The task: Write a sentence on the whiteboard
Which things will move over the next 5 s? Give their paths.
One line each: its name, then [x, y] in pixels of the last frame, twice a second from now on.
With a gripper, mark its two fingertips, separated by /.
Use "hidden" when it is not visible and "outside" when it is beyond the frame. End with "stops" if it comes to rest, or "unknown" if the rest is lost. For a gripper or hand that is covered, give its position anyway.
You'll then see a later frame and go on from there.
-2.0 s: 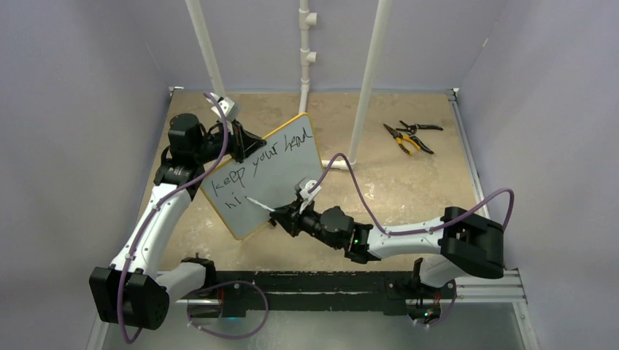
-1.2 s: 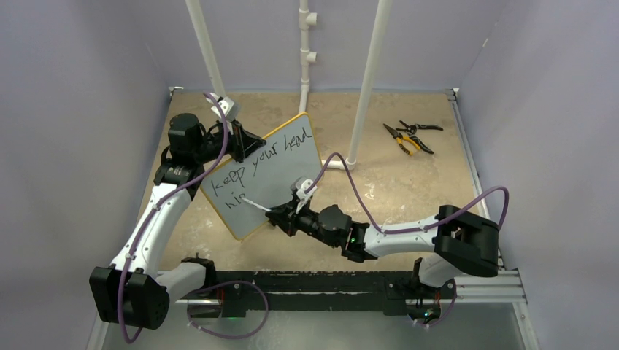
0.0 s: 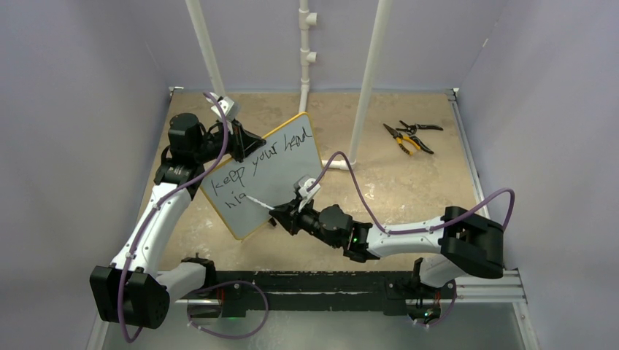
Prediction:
robot's right gripper: [271, 208]/[272, 207] [273, 214]/[274, 213] [270, 221]/[271, 219] [273, 209]/[274, 208] [275, 198]/[276, 197] [272, 200]/[273, 198] [274, 202]/[275, 201] stops

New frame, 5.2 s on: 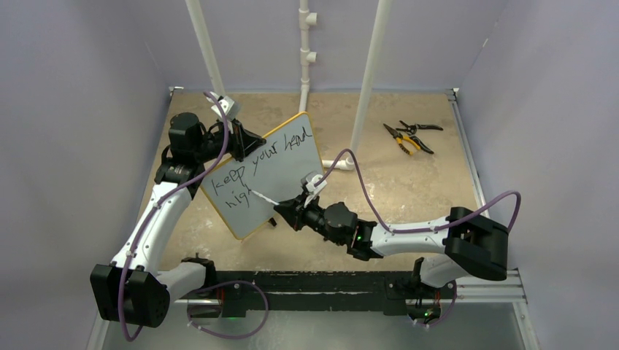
white marker pen: [271, 201] [276, 203] [279, 202] [281, 200] [281, 202] [294, 189] [325, 176] [324, 195] [324, 209] [325, 207] [326, 199]
robot's left gripper: [265, 139]/[266, 140] [265, 139]/[266, 140] [265, 139]/[266, 140] [265, 139]/[266, 140] [264, 139]/[266, 140] [257, 131]/[267, 139] [297, 140]/[307, 156] [307, 199]/[312, 216] [313, 212]/[315, 219] [315, 216]/[316, 218] [322, 214]/[322, 215]
robot's right gripper: [276, 203]/[277, 202] [280, 206]/[281, 205] [286, 201]/[287, 200] [285, 204]/[287, 203] [285, 205]/[286, 204] [299, 194]/[301, 193] [330, 178]/[331, 177] [326, 200]/[327, 199] [324, 209]/[325, 208] [321, 210]/[331, 193] [320, 202]/[325, 196]

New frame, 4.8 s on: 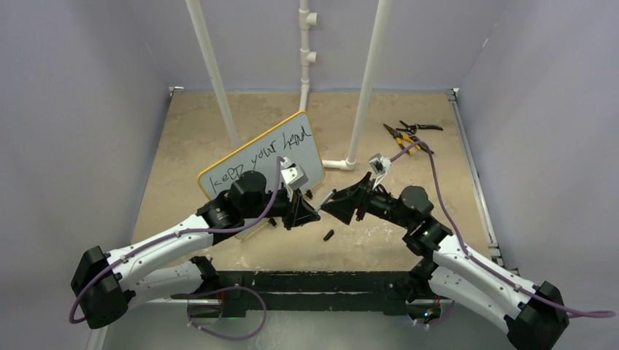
white marker pen: [324, 202] [335, 189] [351, 171] [372, 166] [384, 166] [388, 168] stops
robot's left gripper: [319, 214]/[320, 216] [324, 212]/[325, 214] [314, 211]/[322, 218] [320, 227]/[329, 234] [326, 228]/[336, 235] [323, 220]/[326, 222] [303, 217]/[316, 220] [299, 226]/[315, 228] [323, 227]/[337, 229] [314, 207]/[328, 215] [310, 215]/[322, 225]
robot's right gripper: [322, 205]/[330, 195] [321, 199]/[321, 199] [346, 167]/[347, 167] [379, 162]/[379, 162] [386, 161]/[386, 161] stops

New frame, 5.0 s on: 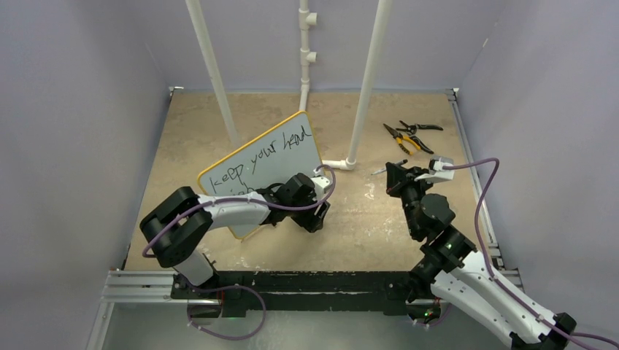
white marker pen: [389, 168] [389, 168] [389, 168] [389, 168] [368, 183] [346, 202] [335, 209] [331, 210] stops
robot's left gripper: [310, 216]/[322, 226] [307, 225]/[319, 235] [303, 229]/[312, 237] [305, 229]/[310, 234] [306, 233]/[307, 234] [308, 234]/[309, 235] stops
robot's right gripper: [390, 162]/[391, 162] [390, 162]/[390, 162] [390, 162]/[390, 162] [390, 162]/[390, 162] [375, 168]/[375, 168] [344, 200]/[344, 200] [333, 203]/[333, 203] [331, 204]/[331, 204] stops

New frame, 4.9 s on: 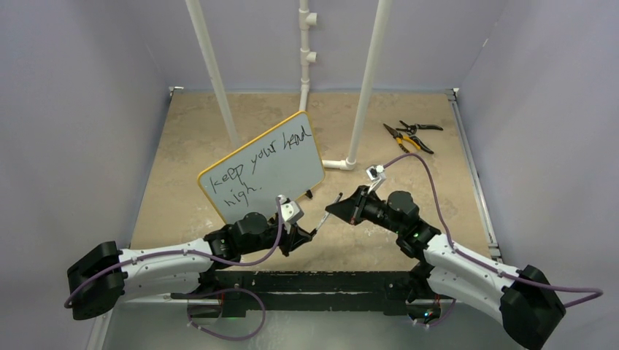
white marker pen: [329, 212] [329, 208] [330, 207] [330, 210] [330, 213] [330, 213] [329, 213] [326, 215] [318, 220] stops
robot's left gripper: [311, 235]/[311, 236] [314, 227]/[315, 228] [316, 220]/[317, 222] [314, 214]/[322, 226] [309, 223]/[323, 244] [318, 233]/[322, 239] [319, 236]/[320, 238] [315, 237]/[316, 239] [308, 239]/[309, 241] stops
robot's right gripper: [327, 207]/[327, 207] [326, 206]/[326, 206] [326, 202]/[327, 202] [326, 211]/[326, 211] [326, 210]/[326, 210] [326, 210]/[326, 210] [326, 211]/[326, 210] [320, 216]/[320, 216] [314, 220]/[314, 220] stops

